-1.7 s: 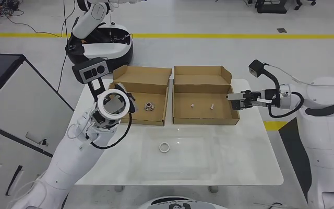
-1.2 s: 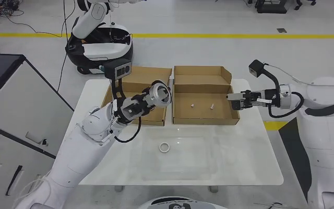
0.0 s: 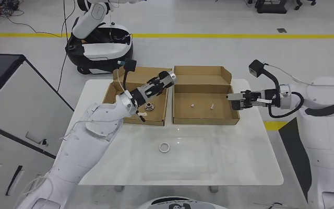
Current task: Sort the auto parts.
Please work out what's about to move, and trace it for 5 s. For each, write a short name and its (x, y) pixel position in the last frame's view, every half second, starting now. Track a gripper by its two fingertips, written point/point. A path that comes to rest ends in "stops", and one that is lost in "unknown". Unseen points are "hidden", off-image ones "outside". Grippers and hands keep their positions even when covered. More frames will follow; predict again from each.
white ring: (171, 78) (157, 66) (146, 69) (136, 77) (135, 86) (134, 93) (137, 103) (138, 105) stops
robot's left gripper: (172, 77)/(173, 77) (157, 62)/(158, 62) (138, 75)/(138, 75) (132, 80)/(133, 79) (128, 88)/(129, 88) (129, 97)/(130, 97) (131, 104)/(131, 104) (131, 106)/(132, 106) (127, 108)/(138, 106) (120, 98)/(148, 96) (129, 84)/(157, 84)

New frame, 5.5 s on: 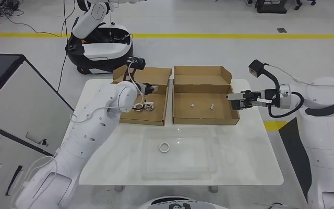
robot's left gripper: (131, 83)/(159, 89) (145, 85)/(168, 107) (163, 98)/(174, 130) (168, 107)/(176, 139) (170, 121)/(177, 154) (171, 132)/(173, 162) (168, 137)/(168, 154) (166, 137)/(166, 152) (165, 137)/(166, 152) (167, 139)/(167, 154) (167, 140)/(167, 155)

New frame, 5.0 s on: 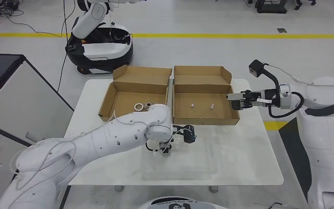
white ring: (165, 150) (166, 152) (167, 152) (167, 152) (167, 152) (167, 151) (169, 148) (174, 141) (180, 133) (184, 129) (186, 122)
robot's left gripper: (167, 140)/(167, 155) (166, 142)/(166, 155) (167, 143)/(166, 155) (166, 143)/(166, 154) (166, 144)/(166, 154) (166, 147)/(166, 150) (169, 144)/(169, 145) (172, 136)/(172, 136) (181, 129)/(181, 129) (185, 127)/(185, 127) (190, 116)/(190, 117)

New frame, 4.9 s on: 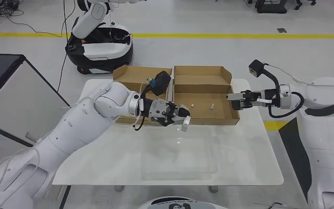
white ring: (186, 123) (184, 118) (184, 118) (184, 118) (182, 115) (180, 113) (164, 105) (137, 96) (146, 104) (134, 105) (131, 106)
robot's left gripper: (190, 119)/(190, 120) (189, 111)/(189, 112) (189, 112)/(189, 112) (189, 112)/(189, 112) (189, 112)/(189, 112) (188, 107)/(188, 108) (178, 98)/(178, 99) (146, 85)/(146, 86) (157, 98)/(157, 99) (136, 93)/(135, 94) (149, 99)/(149, 99)

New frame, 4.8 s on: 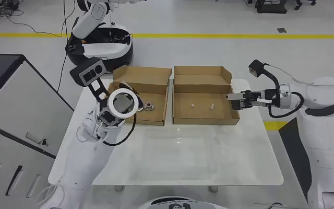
white ring: (123, 103) (143, 110) (126, 106) (138, 107) (131, 102) (135, 100) (153, 85) (171, 71) (182, 58) (168, 55) (153, 55)
robot's left gripper: (135, 94)/(134, 95) (159, 104)/(159, 104) (131, 96)/(130, 97) (153, 100)/(152, 101) (142, 95)/(141, 96) (142, 95)/(142, 96) (143, 94)/(142, 94) (178, 74)/(178, 74) (183, 50)/(183, 50) (164, 52)/(165, 52) (149, 54)/(149, 54)

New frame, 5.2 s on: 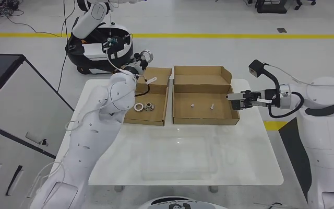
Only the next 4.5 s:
white ring: (147, 56) (136, 75) (133, 81) (132, 85) (130, 92) (127, 100) (126, 105) (126, 108) stops
robot's left gripper: (143, 58)/(144, 58) (132, 77)/(132, 77) (129, 88)/(130, 88) (128, 85)/(128, 84) (127, 95)/(127, 95) (123, 103)/(123, 102) (124, 106)/(124, 106) (124, 111)/(124, 111) (124, 111)/(125, 111) (117, 111)/(133, 104)

